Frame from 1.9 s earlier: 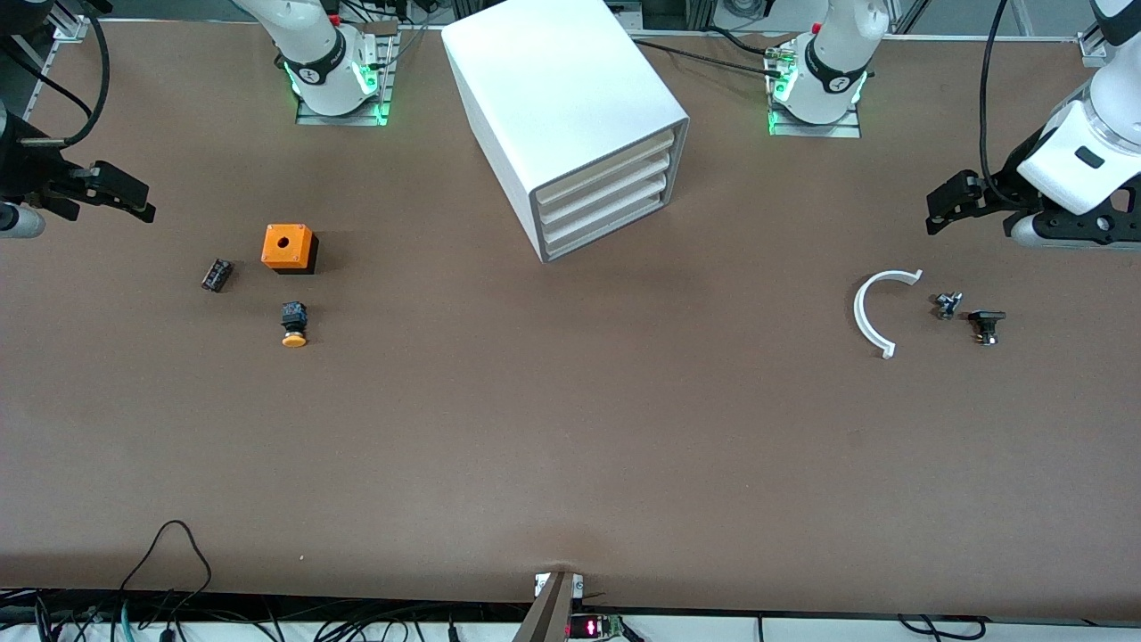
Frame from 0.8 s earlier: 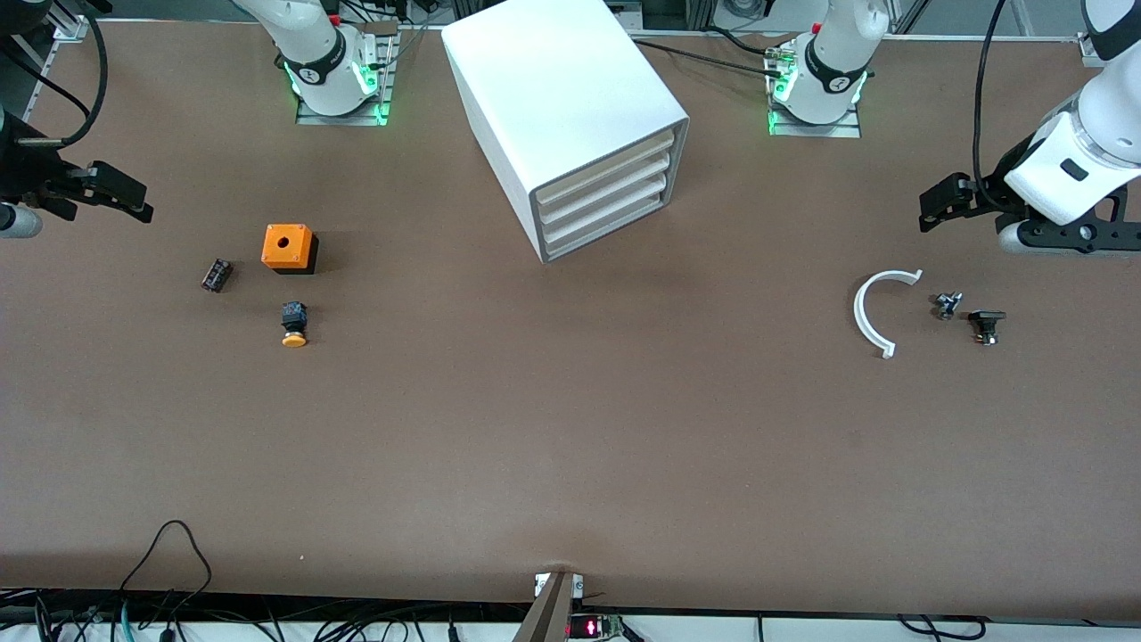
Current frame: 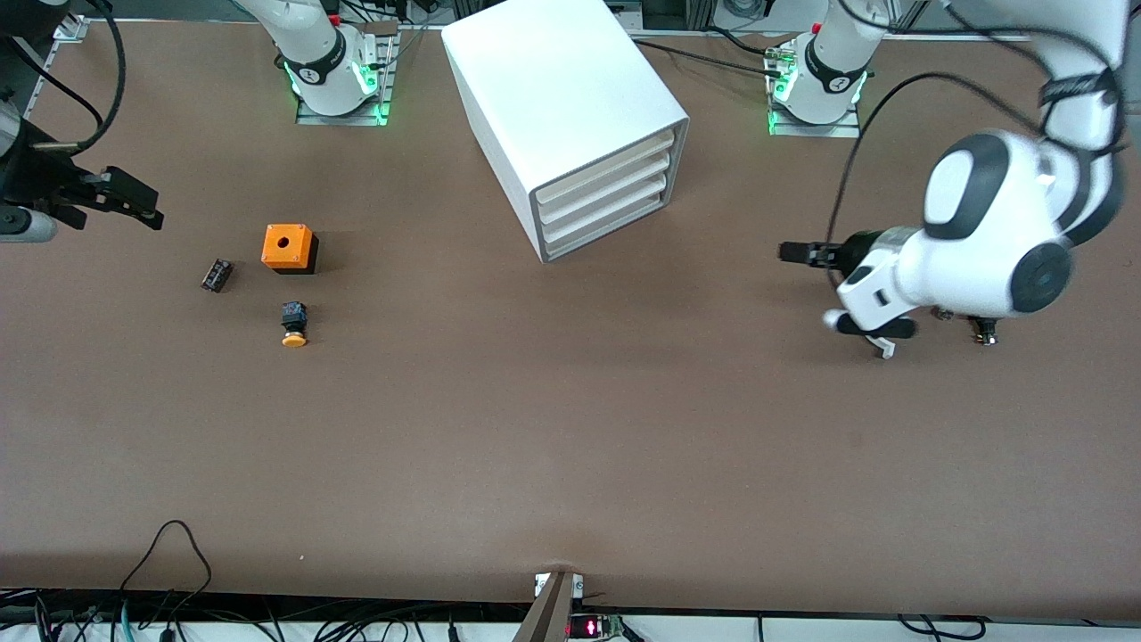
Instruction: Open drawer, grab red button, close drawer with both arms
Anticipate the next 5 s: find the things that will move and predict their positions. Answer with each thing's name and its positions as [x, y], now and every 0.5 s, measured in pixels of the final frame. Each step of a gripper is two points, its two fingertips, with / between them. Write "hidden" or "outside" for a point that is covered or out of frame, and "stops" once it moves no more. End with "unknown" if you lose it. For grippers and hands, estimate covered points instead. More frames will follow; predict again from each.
white drawer: [579, 136] [579, 136] [579, 136] [579, 136] [587, 152] [614, 201] [629, 226] stops
robot's left gripper: [776, 250]/[824, 255] [656, 207]/[693, 215] [648, 187]/[672, 203] [636, 174]/[653, 194] [625, 171]/[632, 179] [675, 251]/[678, 255] [678, 259]/[695, 282] [753, 310]/[786, 342] [914, 232]/[970, 266] [922, 211]/[990, 221] [932, 222]/[1000, 230]
robot's right gripper: [87, 224]/[158, 225] [139, 286]/[206, 283] [176, 298]/[242, 292] [196, 301]/[262, 286] [258, 299]/[324, 272] [365, 323]/[418, 279] [515, 288]/[539, 229] [570, 295]/[573, 240] [594, 296]/[591, 245] [608, 289]/[602, 241] [618, 280]/[610, 232]

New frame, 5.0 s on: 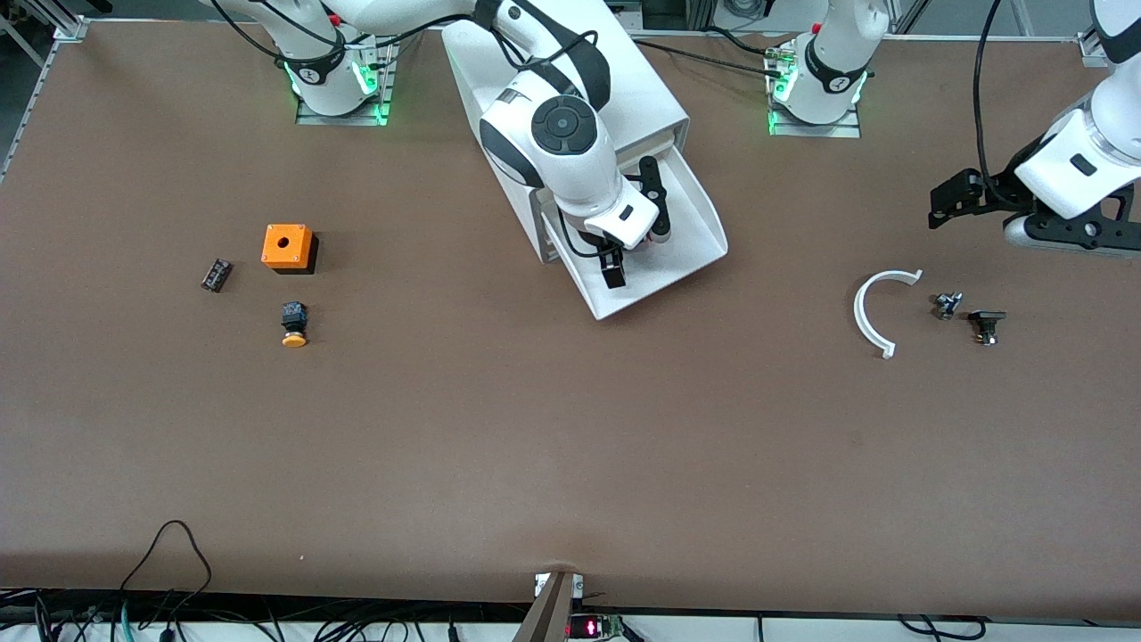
red push button: hidden hidden hidden hidden hidden [607, 255] [520, 310] [434, 365] [384, 378] [375, 372] [366, 366]
robot's left gripper: [933, 223]/[1001, 230] [934, 227]/[1002, 234] [932, 227]/[1001, 235] [933, 227]/[1002, 235] [932, 229]/[1001, 236] [932, 231]/[1000, 238] [932, 232]/[1000, 239] [932, 241]/[1001, 249] [906, 248]/[975, 256] [811, 308]/[873, 308] [721, 332]/[772, 325]
robot's right gripper: [618, 280]/[610, 232] [611, 275]/[603, 227] [617, 264]/[608, 217] [619, 258]/[610, 221] [613, 260]/[607, 240] [617, 255]/[616, 234] [528, 321]/[541, 300] [407, 372]/[428, 357] [354, 366]/[375, 357] [346, 356]/[366, 349] [321, 361]/[363, 349]

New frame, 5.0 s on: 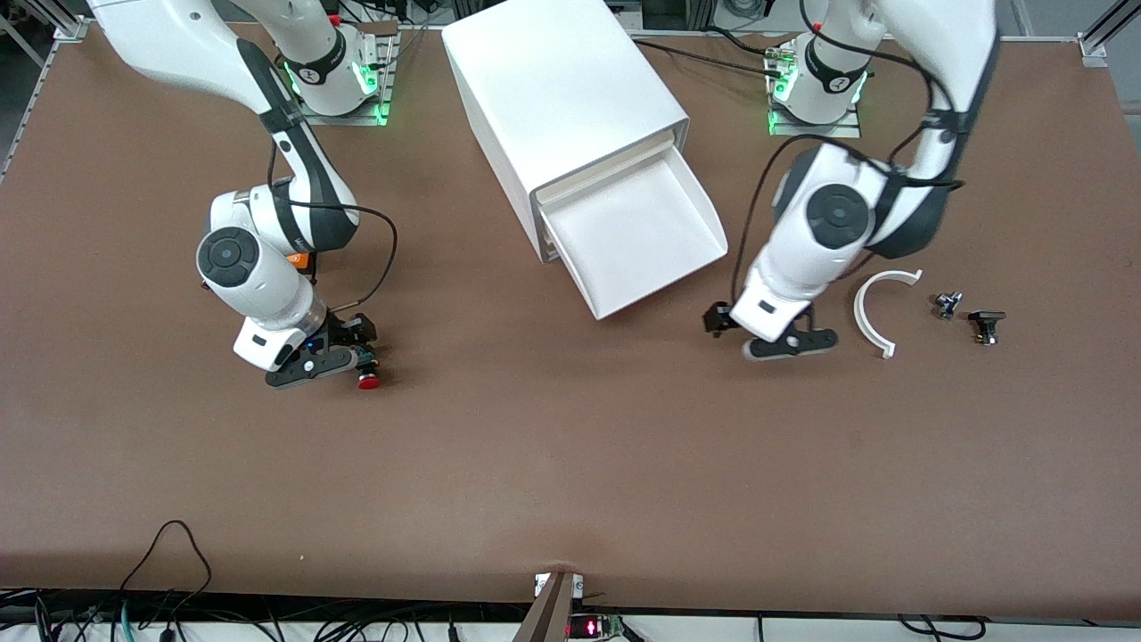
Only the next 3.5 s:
white drawer: [629, 226] [628, 224] [592, 163] [580, 136] stops
robot's left gripper: [716, 332]/[766, 324] [658, 295]/[704, 286] [619, 231]/[665, 224] [614, 217]/[660, 210] [642, 242]/[689, 233] [808, 255]/[865, 250] [919, 217]/[985, 220] [918, 229]/[986, 232]
robot's right gripper: [319, 361]/[363, 349] [305, 350]/[358, 340] [243, 323]/[305, 315] [126, 304]/[199, 304] [56, 255]/[130, 258] [66, 217]/[138, 220] [64, 212]/[136, 217] [73, 224]/[144, 227]

